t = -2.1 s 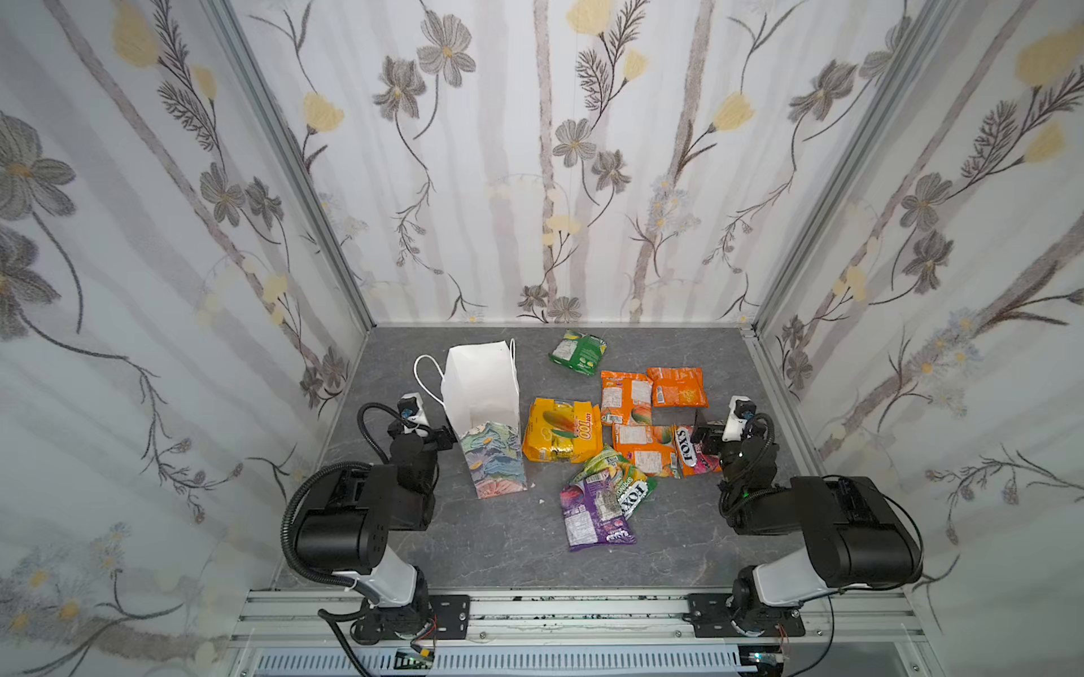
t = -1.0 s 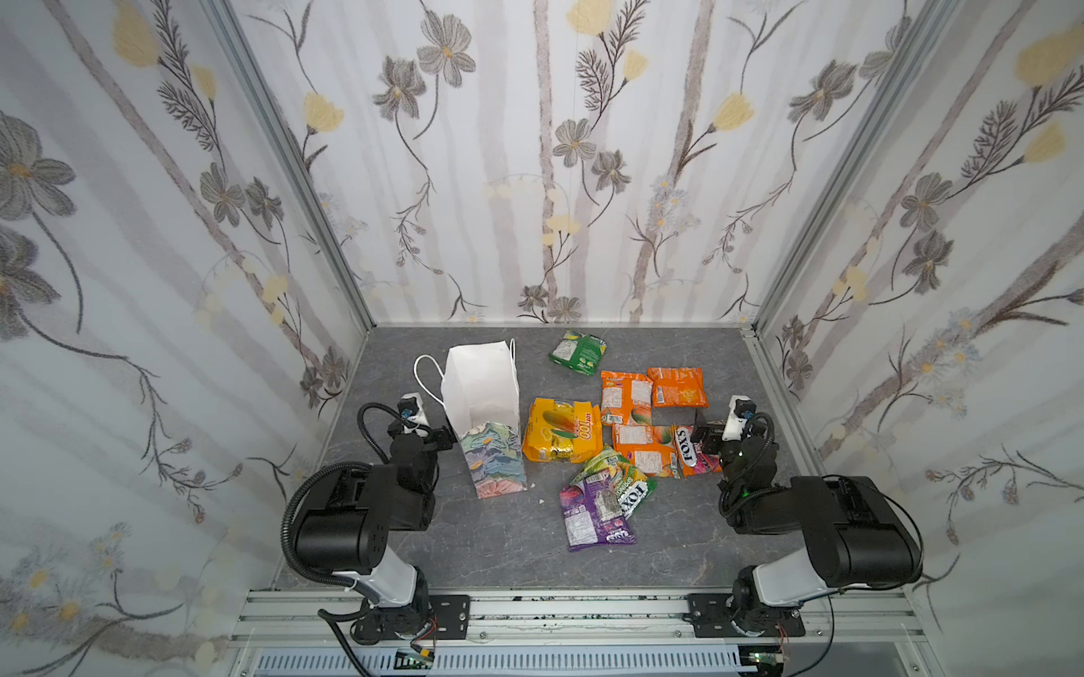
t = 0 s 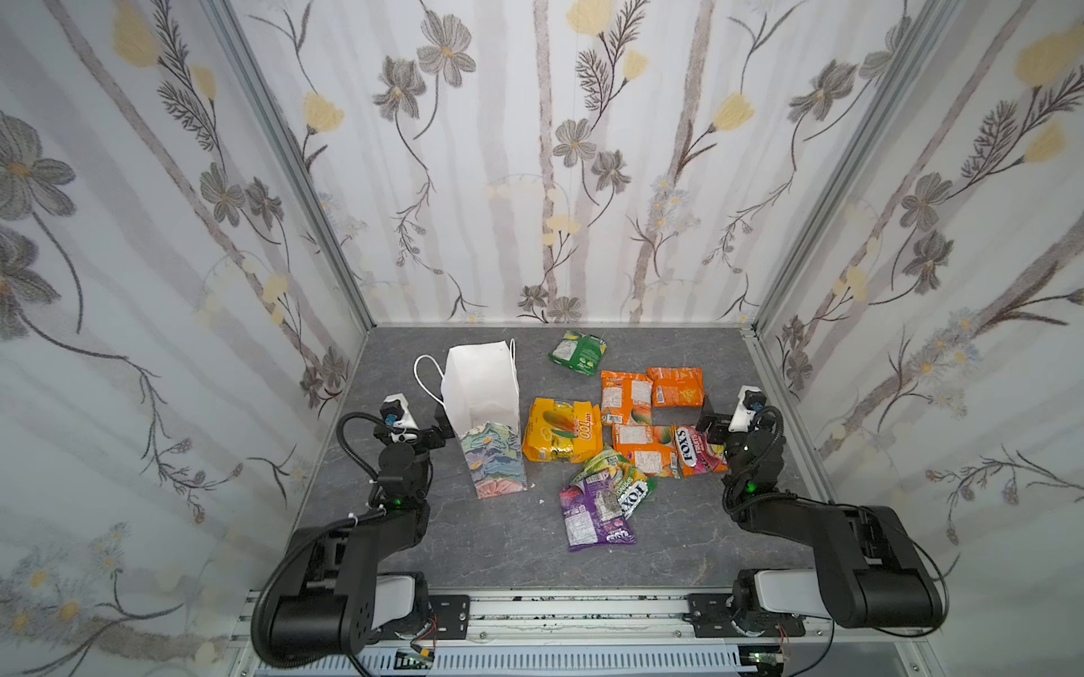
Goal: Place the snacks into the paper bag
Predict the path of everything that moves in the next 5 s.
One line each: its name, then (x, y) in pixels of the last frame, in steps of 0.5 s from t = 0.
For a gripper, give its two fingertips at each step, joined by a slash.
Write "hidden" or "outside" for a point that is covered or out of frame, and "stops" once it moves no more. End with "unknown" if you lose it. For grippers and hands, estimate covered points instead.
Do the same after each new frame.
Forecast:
robot's left gripper: (392, 408)/(435, 398) (356, 367)/(402, 342) (366, 348)/(418, 332) (396, 372)/(444, 362) (401, 371)/(443, 364) (409, 365)/(436, 361) (420, 367)/(429, 365) stops
robot's right gripper: (704, 398)/(747, 402) (675, 358)/(719, 354) (641, 364)/(678, 349) (616, 387)/(646, 371) (609, 405)/(637, 391) (602, 414)/(630, 407) (594, 418)/(619, 414) (589, 421)/(607, 420) (585, 419)/(601, 418) (580, 420)/(593, 419) (583, 418)/(584, 418)

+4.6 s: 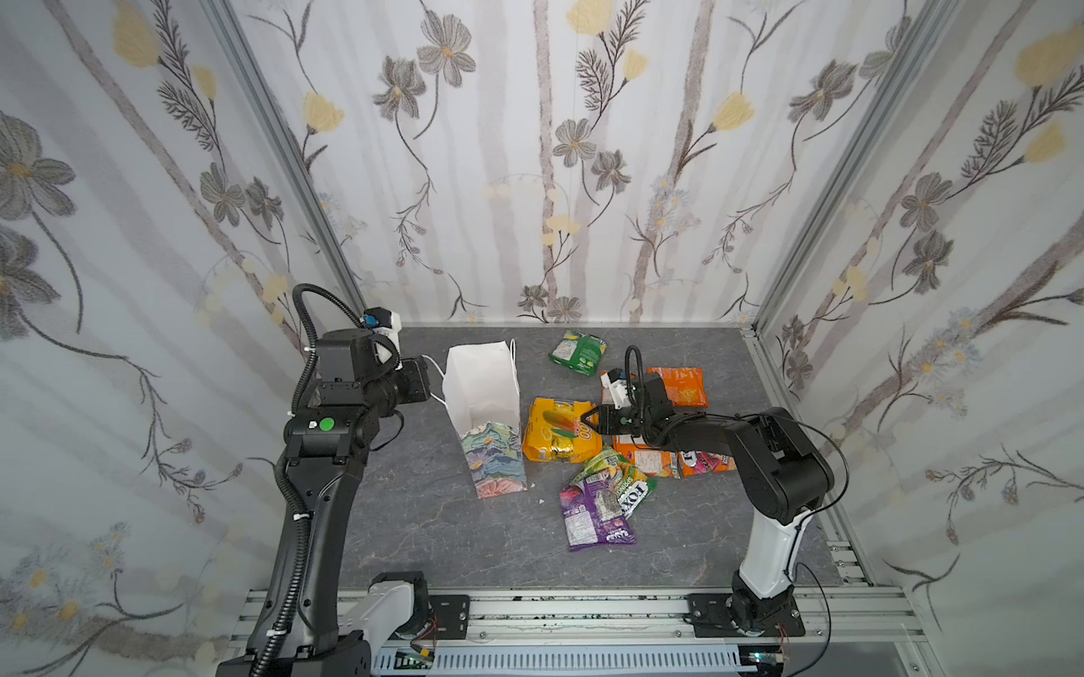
yellow snack packet: (562, 430) (562, 427) (567, 418) (577, 403) (580, 388) (582, 373) (581, 353) (574, 327) (552, 310) (503, 333) (483, 353)
robot's right gripper: (582, 420)/(591, 420) (583, 417)/(584, 417) (583, 404)/(584, 404) (584, 390)/(584, 390) (590, 375)/(591, 375) (596, 364)/(596, 364) (599, 339)/(599, 338) (594, 309)/(595, 309) (580, 288)/(581, 288) (523, 304)/(523, 304) (493, 330)/(494, 329)

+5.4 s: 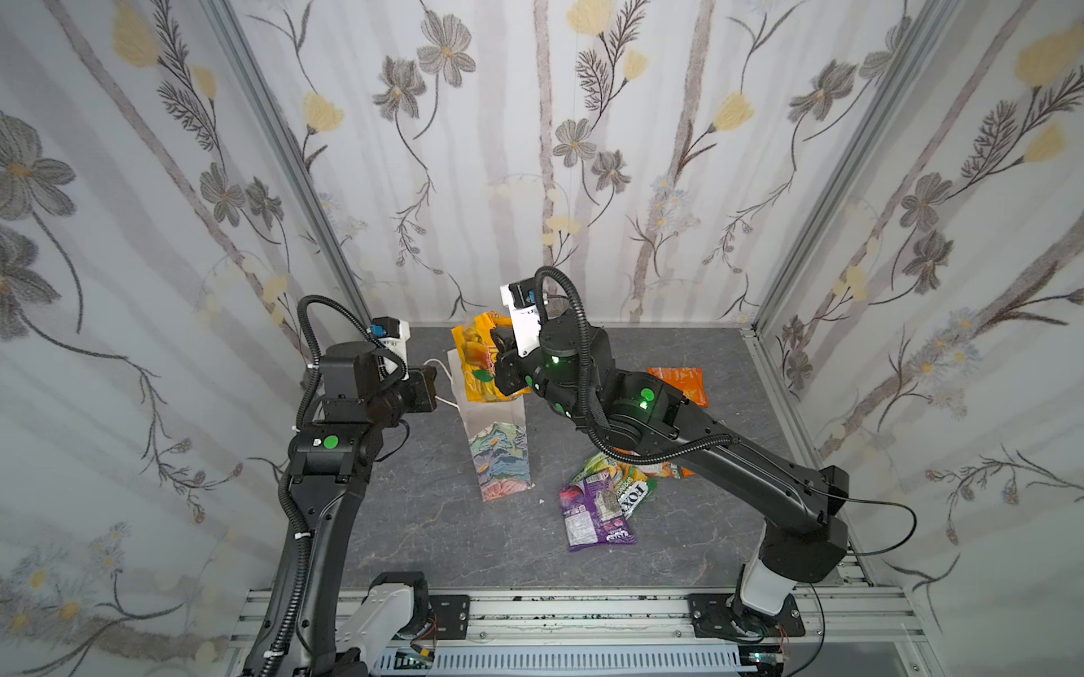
yellow snack packet: (491, 357) (500, 367) (498, 382) (500, 389) (500, 393) (501, 401) (505, 419) stops
robot's right gripper: (492, 332)/(493, 332) (494, 343)/(495, 342) (483, 355)/(484, 355) (488, 361)/(489, 361) (490, 363)/(491, 363) (483, 366)/(488, 364) (470, 365)/(479, 359) (459, 361)/(468, 355) (570, 371)/(580, 365) (602, 420)/(622, 411) (606, 484)/(631, 475)

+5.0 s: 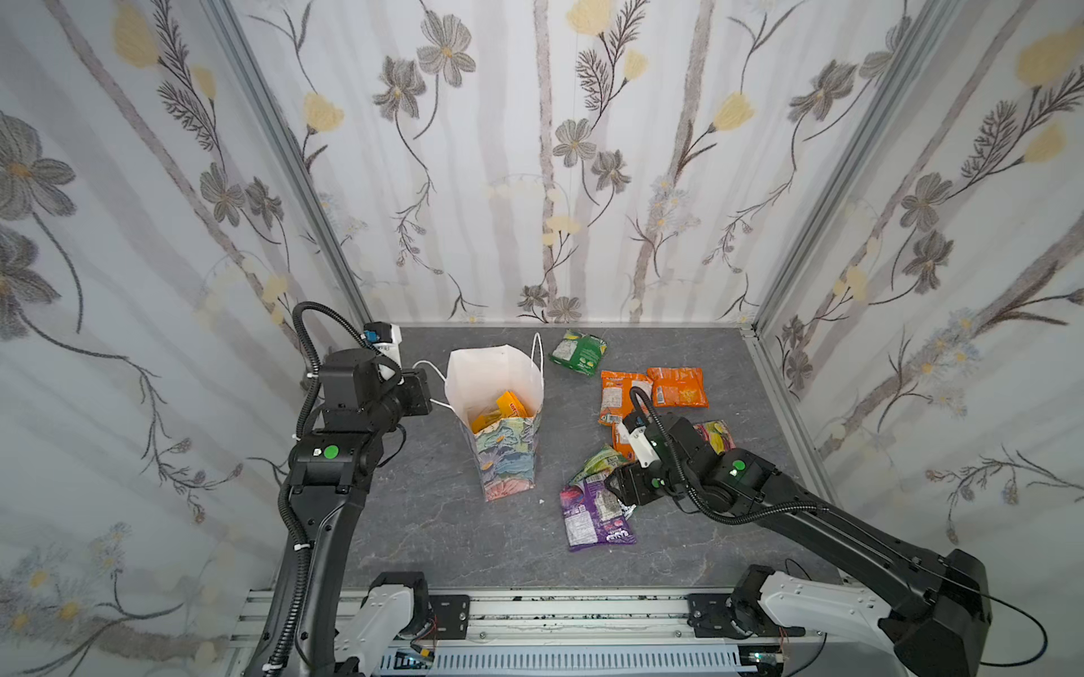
purple snack packet: (596, 513) (596, 513) (596, 513) (596, 513) (596, 512) (596, 512) (596, 510) (594, 506) (593, 498) (595, 474) (598, 447)
robot's right gripper: (606, 484)/(631, 475) (605, 518)/(633, 506) (607, 543)/(635, 530) (608, 539)/(636, 527) (609, 539)/(637, 529) (609, 537)/(636, 529) (607, 534)/(627, 529) (612, 534)/(619, 532) (611, 521)/(612, 521) (600, 488)/(601, 487) (600, 453)/(601, 452)

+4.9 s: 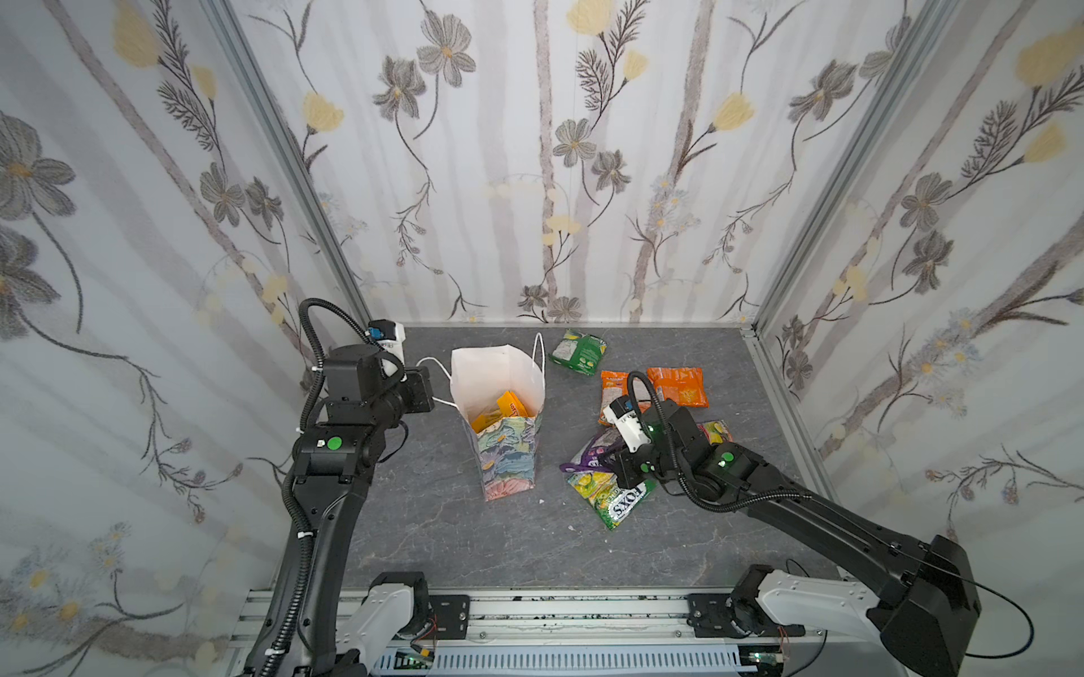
purple snack packet: (598, 454) (598, 423) (585, 396) (568, 369) (539, 345) (509, 338) (497, 354) (492, 382) (494, 397) (492, 417) (489, 423)
robot's right gripper: (600, 460)/(601, 459) (601, 429)/(602, 428) (593, 399)/(594, 398) (579, 372)/(580, 371) (544, 341)/(545, 339) (511, 332)/(511, 330) (500, 348)/(500, 346) (494, 373)/(494, 371) (495, 383)/(495, 381) (488, 408)/(488, 406) (483, 412)/(484, 410)

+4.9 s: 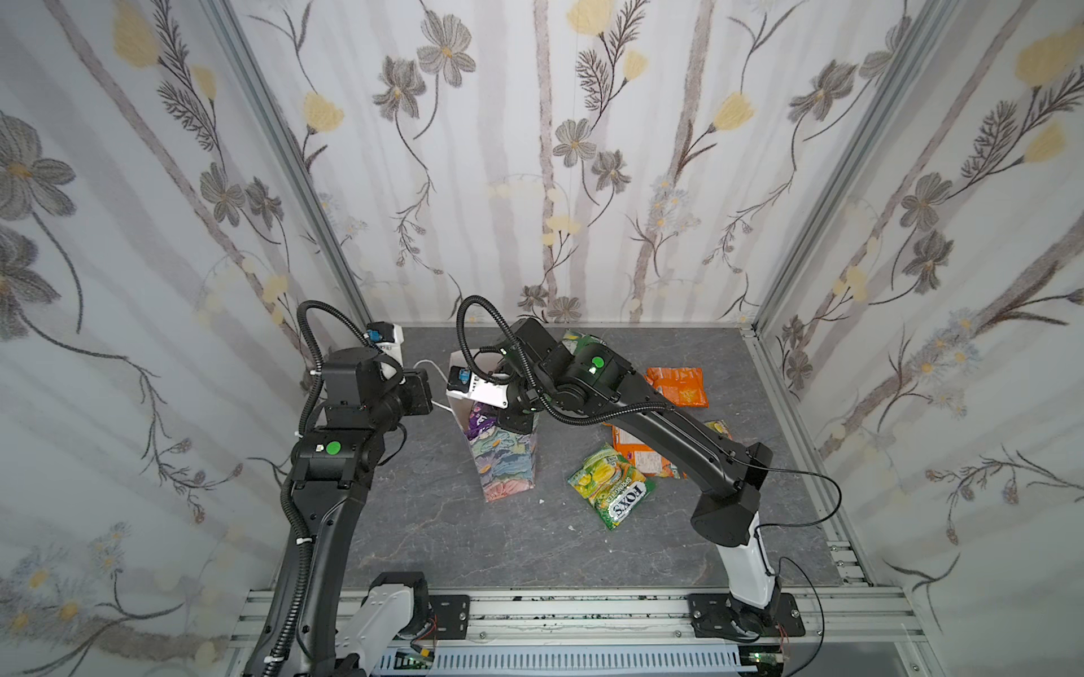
robot's right gripper: (484, 411)/(484, 410) (483, 412)/(484, 406) (472, 407)/(477, 384) (468, 401)/(473, 377) (503, 375)/(517, 347) (576, 356)/(597, 334) (613, 394)/(637, 383) (628, 423)/(653, 418) (638, 449)/(666, 449) (641, 469)/(670, 470) (644, 483)/(671, 489)

